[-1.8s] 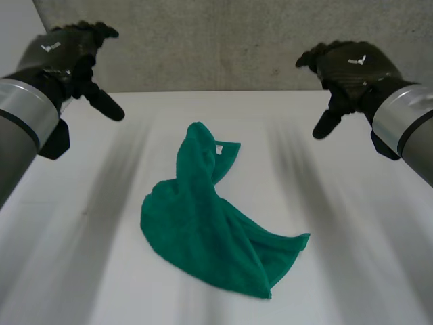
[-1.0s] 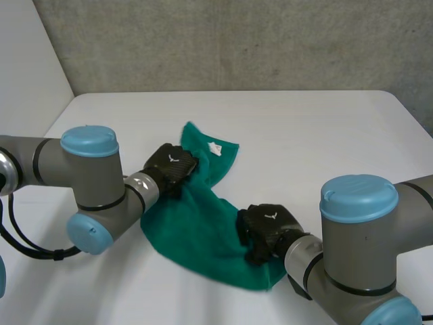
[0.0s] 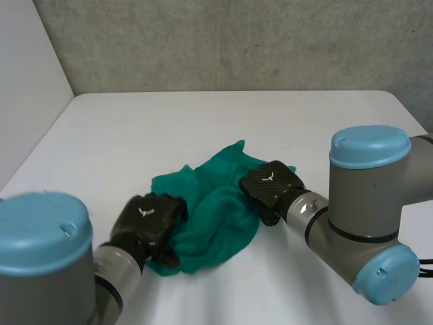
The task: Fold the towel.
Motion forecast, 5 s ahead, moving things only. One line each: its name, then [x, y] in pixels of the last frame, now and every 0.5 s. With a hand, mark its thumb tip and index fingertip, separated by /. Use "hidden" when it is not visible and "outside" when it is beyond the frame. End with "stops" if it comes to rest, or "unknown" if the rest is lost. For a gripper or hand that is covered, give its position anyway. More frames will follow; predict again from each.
green towel: [211, 210] [210, 214] [200, 192] [188, 163] [190, 162] [200, 192] [193, 215] [194, 210] [199, 200] [204, 116] [208, 126]
left robot hand: [174, 263]/[185, 215] [169, 225]/[197, 175] [154, 161]/[178, 119] [136, 90]/[150, 59] [113, 104]/[120, 79] [111, 181]/[117, 161] [109, 206]/[127, 147] [140, 187]/[159, 136] [183, 162]/[197, 135] [133, 115]/[142, 90] [123, 118]/[131, 96]
right robot hand: [268, 222]/[244, 188] [270, 244]/[241, 208] [275, 242]/[250, 199] [280, 234]/[263, 183] [305, 162]/[292, 130] [301, 168]/[287, 149] [287, 209]/[270, 187] [285, 185]/[269, 166] [282, 153]/[269, 135] [287, 103]/[275, 85] [289, 146]/[279, 111]

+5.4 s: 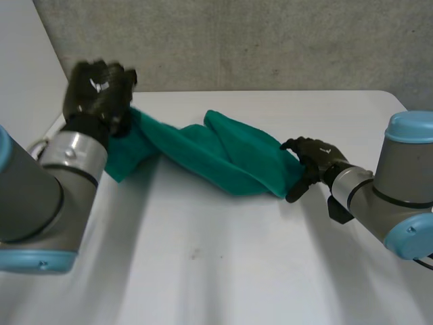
green towel: [211, 152] [169, 139] [199, 164] [229, 188] [214, 61] [220, 103] [225, 145] [225, 159] [223, 162] [217, 167] [208, 172]
left robot hand: [122, 131]/[131, 112] [122, 54]/[127, 28] [111, 124]/[117, 103] [99, 194]/[107, 177] outside outside [104, 186]/[112, 166] [105, 202]/[116, 169] [105, 211]/[116, 167] [90, 196]/[100, 161] [71, 178]/[80, 151]
right robot hand: [290, 199]/[281, 148] [248, 214]/[245, 165] [300, 193]/[285, 158] [352, 171]/[326, 150] outside outside [323, 204]/[330, 188] [326, 201]/[331, 185] [330, 198]/[335, 184] [325, 211]/[324, 190] [318, 228]/[310, 198]

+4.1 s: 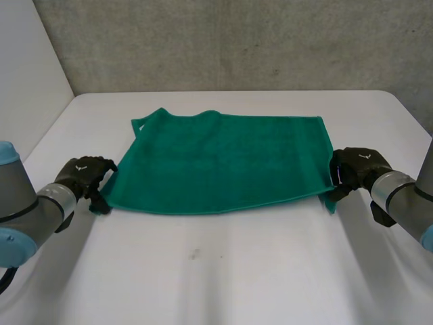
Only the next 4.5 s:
green towel: [223, 162] [215, 168] [207, 173] [201, 178] [202, 181] [200, 177] [219, 192] [234, 197] [238, 186] [238, 186]
left robot hand: [106, 211]/[116, 169] [86, 192]/[96, 159] [67, 174]/[76, 149] [53, 162]/[62, 143] [62, 169]/[70, 152] [62, 170]/[70, 153] [70, 208]/[81, 189] [96, 190]/[107, 171] [129, 154]/[142, 112] [134, 146]/[150, 90]
right robot hand: [330, 198]/[335, 184] [323, 215]/[321, 192] [316, 231]/[307, 199] [311, 242]/[297, 205] [311, 233]/[299, 204] [315, 215]/[305, 190] [378, 229]/[357, 206] [385, 210]/[365, 188] [356, 185]/[338, 144] [357, 201]/[341, 149]

